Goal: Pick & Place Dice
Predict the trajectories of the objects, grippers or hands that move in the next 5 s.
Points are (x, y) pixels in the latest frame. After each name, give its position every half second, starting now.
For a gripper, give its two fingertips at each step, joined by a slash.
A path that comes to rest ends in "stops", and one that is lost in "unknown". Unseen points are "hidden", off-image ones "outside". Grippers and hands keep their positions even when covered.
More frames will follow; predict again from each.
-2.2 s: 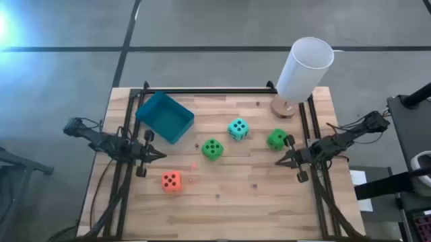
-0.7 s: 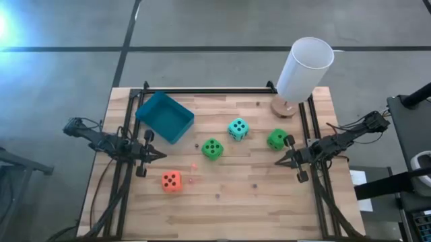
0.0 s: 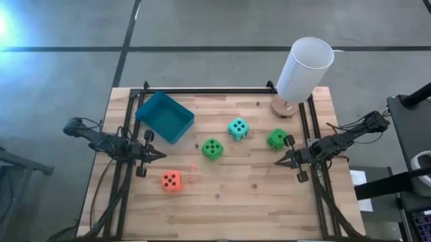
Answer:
robot's left gripper: (167, 156)/(167, 157) (167, 156)/(167, 157) (167, 156)/(167, 157) (167, 156)/(167, 157) (167, 156)/(167, 157) (167, 156)/(167, 157) (167, 156)/(167, 157) (164, 154)/(163, 154) (169, 156)/(168, 157) (175, 162)/(175, 163) (173, 174)/(173, 174)
robot's right gripper: (275, 164)/(275, 164) (277, 162)/(277, 162) (284, 156)/(284, 156) (285, 154)/(285, 154) (277, 158)/(277, 158) (276, 159)/(276, 159) stops

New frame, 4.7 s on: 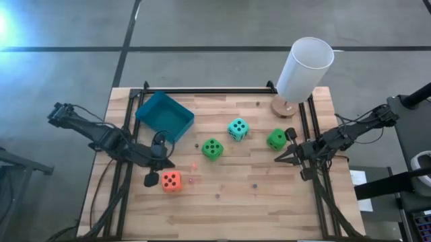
robot's left gripper: (175, 166)/(175, 167) (171, 180)/(171, 180) (174, 182)/(174, 182) (171, 178)/(171, 179) (173, 179)/(173, 179) (175, 180)/(175, 181) (176, 183)/(176, 183) (175, 182)/(175, 182) (174, 182)/(174, 182) (172, 180)/(172, 180) (170, 176)/(171, 183)

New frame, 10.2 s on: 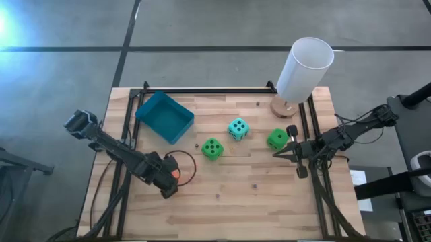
large orange die: (171, 175) (169, 154) (170, 127) (164, 113) (161, 108) (161, 107) stops
robot's left gripper: (164, 169)/(172, 182) (166, 151)/(176, 162) (162, 122)/(174, 129) (158, 105)/(170, 111) (156, 102)/(168, 107) stops

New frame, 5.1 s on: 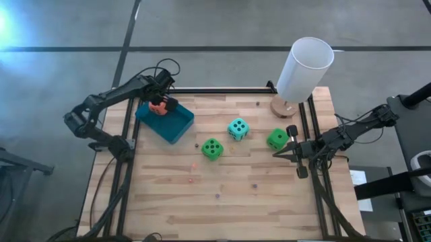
robot's left gripper: (155, 100)/(168, 106) (166, 106)/(179, 114) (190, 127)/(202, 139) (200, 140)/(211, 153) (201, 143)/(211, 155) (202, 142)/(212, 155) (202, 142)/(212, 155) (206, 142)/(216, 155) stops

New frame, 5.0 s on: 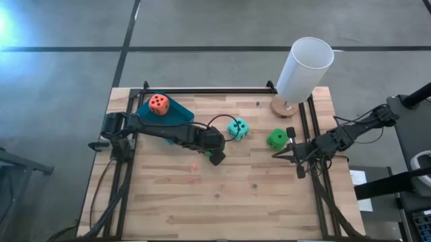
large green die: (212, 149) (212, 149) (212, 149) (214, 149) (214, 151) (213, 157) (212, 162) stops
robot's left gripper: (208, 141)/(218, 152) (208, 141)/(217, 152) (207, 141)/(216, 152) (209, 142)/(218, 153) (208, 143)/(217, 155) (206, 150)/(215, 162) (207, 154)/(215, 167) (208, 154)/(216, 166) (205, 154)/(214, 165) (205, 151)/(214, 164) (213, 149)/(212, 165)

